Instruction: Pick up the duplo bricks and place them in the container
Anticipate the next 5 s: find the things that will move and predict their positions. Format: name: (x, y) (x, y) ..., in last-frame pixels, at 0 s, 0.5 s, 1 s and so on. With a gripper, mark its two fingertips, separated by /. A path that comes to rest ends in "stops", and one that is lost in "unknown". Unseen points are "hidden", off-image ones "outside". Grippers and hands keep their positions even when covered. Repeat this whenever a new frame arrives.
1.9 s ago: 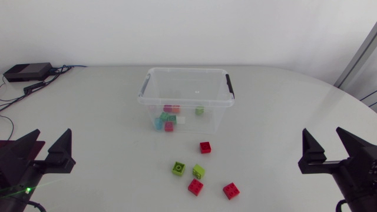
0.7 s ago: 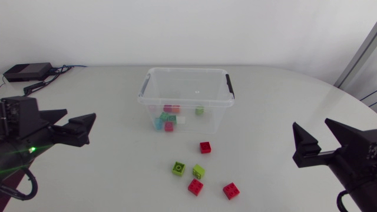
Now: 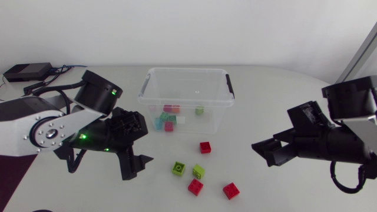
lime green duplo brick: (178, 169) (178, 169) (178, 169) (180, 171) (174, 165) (165, 128) (166, 87) (180, 85) (193, 110) stops
red duplo brick: (231, 191) (231, 191) (231, 191) hidden hidden hidden hidden (225, 113) (209, 92) (203, 119) (206, 121)
robot's left gripper: (144, 136)/(151, 163) (172, 152)/(167, 178) (178, 159)/(170, 181) (175, 169)/(171, 179) (172, 167)/(170, 176) (155, 136)/(154, 145) (163, 79)/(167, 86) (157, 73)/(170, 90) (171, 142)/(171, 175) (182, 178)/(171, 211) (192, 176)/(179, 203)
robot's right gripper: (251, 147)/(275, 138) (236, 176)/(258, 165) (229, 191)/(249, 177) (225, 200)/(245, 183) (223, 198)/(239, 184) (229, 194)/(236, 187) (232, 163)/(240, 157) (223, 114)/(232, 110) (202, 85)/(210, 82) (214, 86)/(237, 79) (235, 128)/(259, 117)

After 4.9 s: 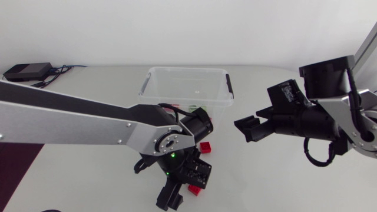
red duplo brick: (196, 187) (192, 183) (189, 179) (186, 174) (171, 106) (165, 70) (169, 85) (160, 114) (160, 114) (161, 117) (163, 117)
lime green duplo brick: hidden hidden hidden (201, 171) (201, 171) (201, 171) hidden (214, 119) (207, 74) (188, 110) (180, 114)
robot's left gripper: (192, 176)/(179, 205) (200, 178)/(188, 202) (196, 187)/(189, 199) (186, 173)/(181, 183) (167, 96)/(169, 106) (166, 72)/(172, 79) (167, 79)/(176, 89) (142, 43)/(163, 62) (108, 59)/(132, 75) (76, 79)/(104, 91) (38, 92)/(72, 97)
robot's right gripper: (233, 126)/(256, 117) (247, 131)/(270, 122) (252, 139)/(274, 129) (240, 157)/(261, 141) (206, 182)/(221, 158) (201, 185)/(212, 161) (203, 176)/(207, 166) (213, 126)/(219, 119) (204, 79)/(211, 75) (192, 89)/(210, 80) (205, 81)/(235, 73)

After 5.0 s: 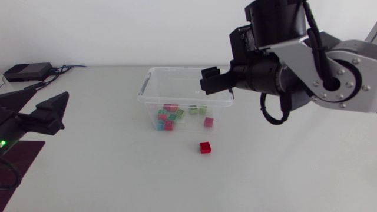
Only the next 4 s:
red duplo brick: (205, 147) (205, 147) (205, 147) (205, 147) hidden hidden hidden hidden (199, 120)
robot's left gripper: (38, 92)/(72, 97) (27, 108)/(63, 111) (28, 114)/(64, 117) (37, 125)/(71, 127) (39, 128)/(72, 129) (40, 128)/(73, 130) (43, 128)/(75, 130) stops
robot's right gripper: (205, 81)/(235, 73) (207, 125)/(236, 120) (198, 151)/(222, 146) (197, 154)/(218, 148) (201, 150)/(214, 147) (203, 147)/(212, 145) (218, 102)/(229, 101) (196, 82)/(206, 80) (199, 64)/(227, 59)

